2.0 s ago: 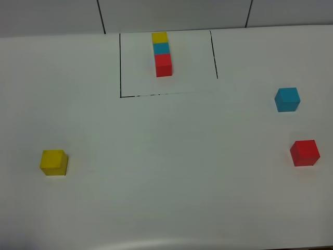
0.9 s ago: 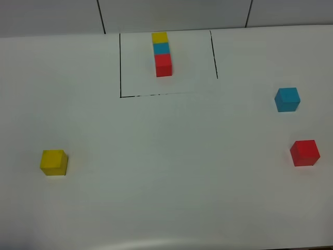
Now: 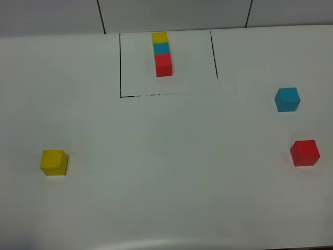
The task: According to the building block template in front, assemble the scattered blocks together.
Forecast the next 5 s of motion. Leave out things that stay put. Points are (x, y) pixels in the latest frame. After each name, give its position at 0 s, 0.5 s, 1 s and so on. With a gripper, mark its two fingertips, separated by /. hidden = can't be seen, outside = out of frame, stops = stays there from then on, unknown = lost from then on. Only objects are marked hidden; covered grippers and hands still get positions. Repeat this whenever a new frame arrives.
left gripper: outside outside (0, 169)/(2, 157) (0, 167)/(23, 159) (0, 166)/(44, 161) (16, 164)/(67, 160) (29, 171)/(78, 168) (28, 165)/(76, 163) (32, 165)/(78, 162) (36, 166)/(74, 164) (40, 165)/(66, 165)

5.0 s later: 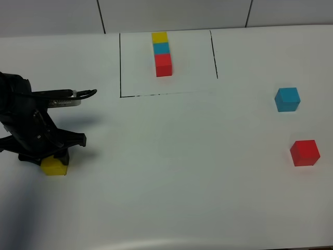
yellow cube: (54, 162) (72, 152) (108, 134) (144, 116) (165, 114) (174, 115) (174, 118) stops
left gripper: (41, 165)/(66, 165) (60, 152)/(83, 154) (100, 132)/(117, 139) (139, 112)/(151, 124) (161, 110)/(170, 123) (172, 111)/(179, 126) (172, 114)/(178, 129) (172, 115)/(176, 130) (173, 115)/(176, 131) (173, 111)/(175, 133) (172, 103)/(180, 123)

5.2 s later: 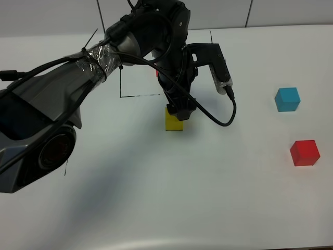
left gripper: (172, 100)/(183, 119) (164, 76)/(176, 86) (70, 27)/(111, 47) (6, 50)/(38, 58) (0, 65)/(5, 67) outside outside outside outside outside outside

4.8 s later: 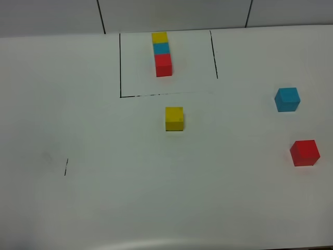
blue cube: (287, 99) (287, 99) (287, 99) (287, 99) (287, 99) (287, 99) (287, 99) (287, 99) (287, 98) (286, 95) (275, 95)
right gripper: outside outside outside outside outside (268, 99)/(313, 92) (272, 104)/(315, 97) (274, 105)/(315, 100) (273, 102)/(308, 97) (275, 100)/(301, 92) (267, 102)/(284, 91)

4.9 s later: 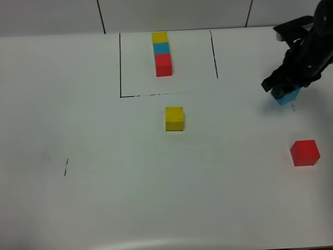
blue cube: (285, 92) (242, 105) (214, 112) (202, 115) (197, 119) (194, 119) (193, 119) stops
right gripper: (276, 98)/(296, 88) (239, 113)/(246, 100) (213, 122)/(215, 106) (201, 125)/(202, 109) (196, 128)/(198, 113) (193, 129)/(196, 114) (193, 129)/(195, 113) (193, 129)/(194, 113) (193, 130)/(193, 112) (202, 126)/(202, 108) (216, 119)/(218, 102)

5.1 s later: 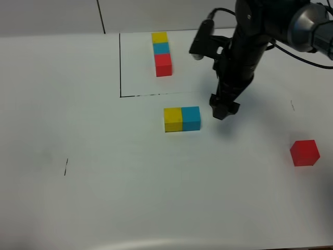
red cube: (305, 153) (305, 153) (305, 153) (305, 153) (305, 153) (305, 153) (307, 153) (310, 140) (275, 123) (243, 113) (227, 113)
right gripper: (218, 118)/(221, 101) (269, 136)/(296, 120) (291, 149)/(331, 138) (287, 153)/(332, 148) (286, 159)/(329, 155) (287, 164)/(326, 161) (297, 163)/(321, 158) (300, 151)/(323, 146) (272, 136)/(281, 122) (243, 126)/(244, 109) (228, 125)/(228, 108)

